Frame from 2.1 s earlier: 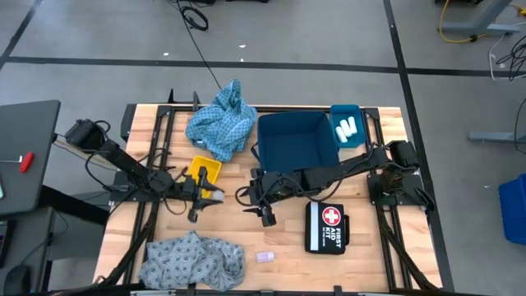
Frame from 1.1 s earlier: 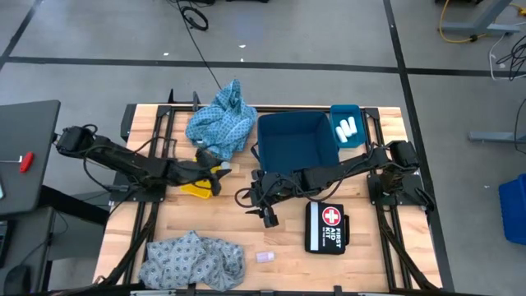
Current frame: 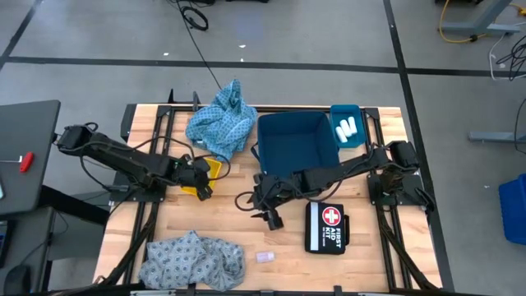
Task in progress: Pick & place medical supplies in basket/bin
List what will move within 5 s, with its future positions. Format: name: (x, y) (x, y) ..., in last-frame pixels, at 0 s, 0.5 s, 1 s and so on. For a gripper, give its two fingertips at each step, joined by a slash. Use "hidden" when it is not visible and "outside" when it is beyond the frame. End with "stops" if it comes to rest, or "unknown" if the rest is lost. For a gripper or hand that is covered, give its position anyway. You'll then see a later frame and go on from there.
robot's left gripper: (206, 174)/(210, 180) (205, 167)/(214, 180) (235, 168)/(238, 186) (239, 172)/(241, 191) (241, 173)/(242, 193) stops
robot's right gripper: (252, 217)/(248, 204) (256, 221)/(252, 208) (272, 230)/(267, 217) (280, 213)/(273, 203) (282, 201)/(274, 193) (281, 202)/(276, 195) (282, 209)/(278, 197) (278, 211)/(280, 199) (284, 234)/(281, 221) (273, 259)/(269, 245) (271, 262)/(267, 248)

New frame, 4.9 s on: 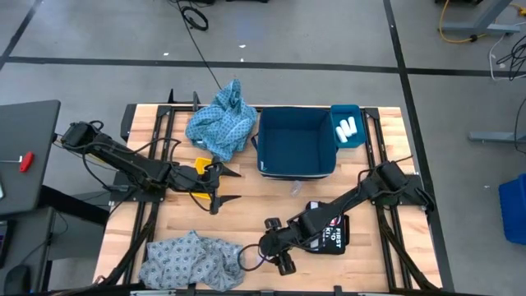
small pale pink pill bottle: (265, 257) (265, 257) (265, 257) (260, 248) (250, 238) (238, 224) (234, 208) (229, 192) (227, 184) stops
robot's left gripper: (241, 176)/(241, 196) (241, 176)/(241, 196) (241, 176)/(241, 196) (241, 176)/(241, 196) (243, 181)/(241, 202) (229, 180)/(224, 201) (227, 180)/(223, 202) (229, 172)/(226, 194) (235, 172)/(233, 190) (234, 178)/(233, 187) (236, 179)/(235, 188)
robot's right gripper: (270, 261)/(266, 247) (270, 263)/(267, 250) (268, 258)/(266, 248) (266, 254)/(264, 247) (252, 235)/(251, 227) (238, 227)/(237, 219) (229, 193)/(230, 185) (228, 188)/(228, 179) (228, 188)/(228, 180) (228, 186)/(228, 178) (228, 190)/(229, 172)

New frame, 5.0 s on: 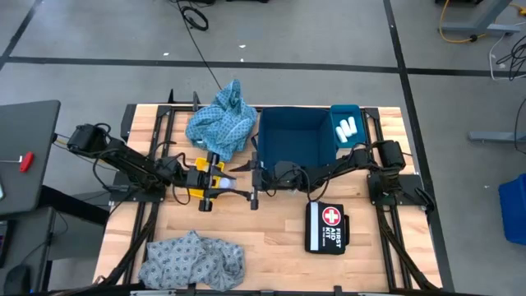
small pale pink pill bottle: (226, 183) (225, 181) (222, 176) hidden hidden hidden (209, 178) stops
large dark blue basket: (297, 143) (297, 143) (297, 143) (297, 143) (297, 143) (297, 143) (297, 143) (297, 143) (297, 143) (297, 139) (295, 132)
robot's left gripper: (236, 179)/(235, 188) (236, 177)/(235, 186) (232, 173)/(233, 181) (224, 168)/(226, 175) (218, 169)/(220, 175) (217, 171)/(221, 180) (223, 171)/(226, 183) (231, 175)/(228, 190) (234, 178)/(232, 192) stops
robot's right gripper: (228, 190)/(229, 172) (235, 201)/(234, 185) (241, 217)/(239, 202) (244, 221)/(242, 206) (244, 221)/(242, 206) (244, 222)/(242, 207) (246, 222)/(243, 207) (265, 223)/(261, 209) (285, 213)/(279, 201) (294, 201)/(288, 188) (301, 197)/(294, 186)

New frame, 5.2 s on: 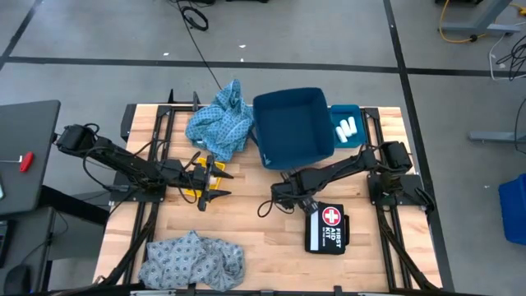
small clear pill bottle: hidden hidden hidden hidden hidden hidden (236, 193) (228, 190) stops
robot's right gripper: (300, 198)/(293, 187) (300, 195)/(294, 186) (298, 195)/(296, 191) (296, 199)/(294, 195) (273, 211)/(271, 207) (243, 210)/(242, 205) (232, 195)/(232, 189) (228, 192)/(227, 186) (227, 193)/(226, 188) (227, 193)/(226, 188) (227, 196)/(226, 182)

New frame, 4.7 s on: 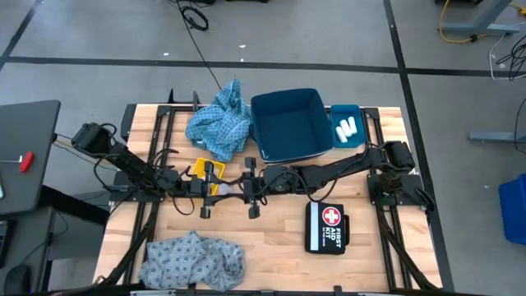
small clear pill bottle: (225, 189) (225, 188) (226, 188) (227, 188) (228, 186) (232, 189) (225, 188) (219, 176) hidden hidden (209, 190)
robot's left gripper: (235, 183)/(235, 192) (235, 183)/(235, 192) (235, 184)/(235, 194) (236, 185)/(235, 194) (236, 183)/(236, 192) (237, 185)/(237, 193) (234, 189)/(233, 198) (223, 173)/(224, 181) (211, 175)/(214, 181) (207, 178)/(211, 185) (206, 178)/(211, 187)
robot's right gripper: (227, 194)/(226, 186) (226, 196)/(225, 183) (231, 199)/(229, 185) (267, 194)/(265, 179) (297, 193)/(296, 181) (299, 197)/(298, 184) stops

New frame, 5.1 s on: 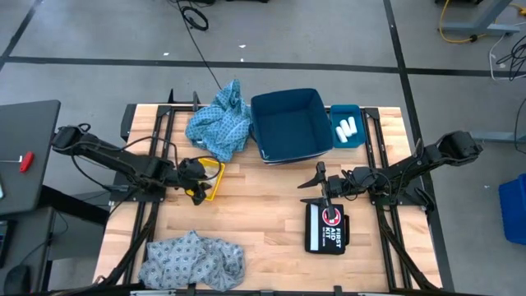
grey patterned hospital gown: (193, 262) (193, 262) (193, 262) (193, 262) (193, 262) (193, 264) (192, 267) (213, 254) (225, 235) (232, 211) (239, 228)
robot's left gripper: (208, 178)/(212, 187) (223, 173)/(224, 184) (227, 186)/(224, 198) (217, 220)/(211, 234) (192, 241)/(191, 257) (190, 253)/(190, 273) (200, 248)/(201, 264) (216, 248)/(216, 251) (222, 229)/(222, 232) (225, 201)/(225, 204) (236, 217)/(236, 219)
robot's right gripper: (300, 201)/(297, 188) (300, 201)/(297, 188) (300, 201)/(297, 188) (296, 204)/(294, 191) (296, 207)/(294, 193) (296, 206)/(294, 192) (296, 205)/(294, 191) (296, 206)/(294, 192) (297, 209)/(295, 196) (299, 216)/(295, 202) (301, 220)/(298, 209)

